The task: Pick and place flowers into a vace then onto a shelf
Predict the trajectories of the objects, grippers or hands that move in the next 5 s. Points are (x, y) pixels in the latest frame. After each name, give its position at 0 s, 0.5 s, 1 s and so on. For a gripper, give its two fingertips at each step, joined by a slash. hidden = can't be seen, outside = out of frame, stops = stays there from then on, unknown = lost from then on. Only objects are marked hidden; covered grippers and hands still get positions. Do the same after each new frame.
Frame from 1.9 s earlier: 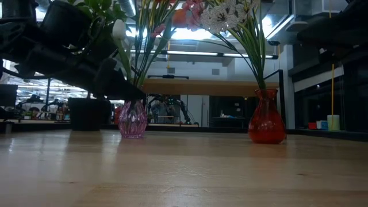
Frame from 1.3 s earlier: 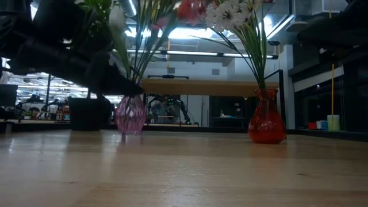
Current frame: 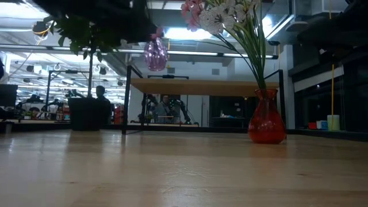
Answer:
purple glass flower vase: (156, 54) (161, 59) (163, 65) stops
robot's left gripper: (157, 38)/(161, 35) (164, 44)/(168, 42) (166, 53)/(170, 52) (165, 56)/(169, 55) (164, 59)/(168, 58) (165, 59)/(171, 58) (165, 59)/(171, 58) (165, 55)/(171, 54) (161, 55)/(167, 55) (162, 57)/(168, 56) (158, 55)/(163, 54)
robot's right gripper: (302, 28)/(302, 28) (302, 27)/(302, 27) (295, 31)/(295, 31) (295, 31)/(295, 31) (295, 31)/(295, 31) (295, 31)/(295, 31) (295, 31)/(295, 31) (295, 34)/(295, 34) stops

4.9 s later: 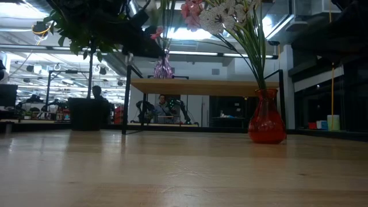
robot's left gripper: (160, 56)/(165, 55) (158, 55)/(163, 54) (148, 30)/(149, 28) (113, 14)/(112, 14) (99, 31)/(98, 31) (92, 40)/(92, 40) (94, 45)/(94, 45) (99, 56)/(99, 56) (100, 65)/(100, 65) stops
robot's right gripper: (295, 36)/(295, 36) (295, 36)/(295, 36) (296, 32)/(296, 32) (325, 1)/(325, 1) (317, 16)/(317, 16) (320, 9)/(320, 9) (325, 28)/(321, 32) (320, 39)/(303, 48) (309, 68)/(300, 81) (291, 85)/(288, 92) (275, 93)/(273, 99)

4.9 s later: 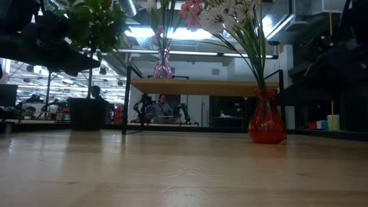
red glass flower vase: (267, 118) (267, 118) (267, 118) (267, 117) (268, 106) (272, 76) (273, 52) (265, 52) (257, 52) (247, 61) (237, 69)
robot's right gripper: (277, 92)/(275, 97) (267, 92)/(266, 98) (256, 99)/(258, 103) (256, 99)/(257, 101) (256, 84)/(255, 87) (266, 52)/(263, 58) (271, 28)/(269, 34) (260, 20)/(261, 25) (252, 33)/(254, 37) (239, 34)/(241, 38) (231, 54)/(234, 57)

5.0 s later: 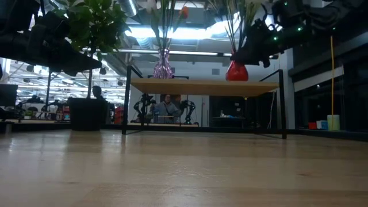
robot's right gripper: (231, 54)/(234, 57) (231, 58)/(235, 61) (231, 59)/(235, 63) (236, 54)/(239, 58) (238, 55)/(241, 59) (237, 55)/(241, 59) (238, 55)/(241, 59) (238, 55)/(241, 60) stops

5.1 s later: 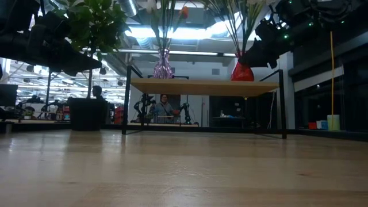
robot's left gripper: (101, 66)/(101, 66) (101, 66)/(101, 66) (101, 66)/(101, 66) (101, 66)/(101, 66) (102, 64)/(102, 64) (102, 55)/(102, 55) (103, 58)/(103, 58) (102, 56)/(102, 56) (103, 57)/(103, 57) (104, 60)/(104, 60) (104, 60)/(104, 60)
robot's right gripper: (239, 58)/(242, 62) (241, 53)/(244, 58) (242, 55)/(245, 59) (247, 52)/(250, 56) (258, 45)/(260, 49) (267, 48)/(267, 48) (284, 39)/(284, 40) (307, 29)/(307, 30) (301, 36)/(301, 36) stops

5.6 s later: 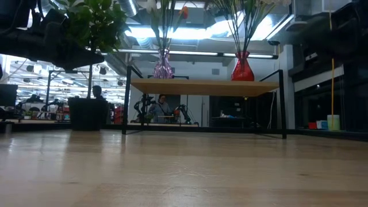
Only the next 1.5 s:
robot's right gripper: (309, 28)/(306, 30) (318, 26)/(315, 28) stops

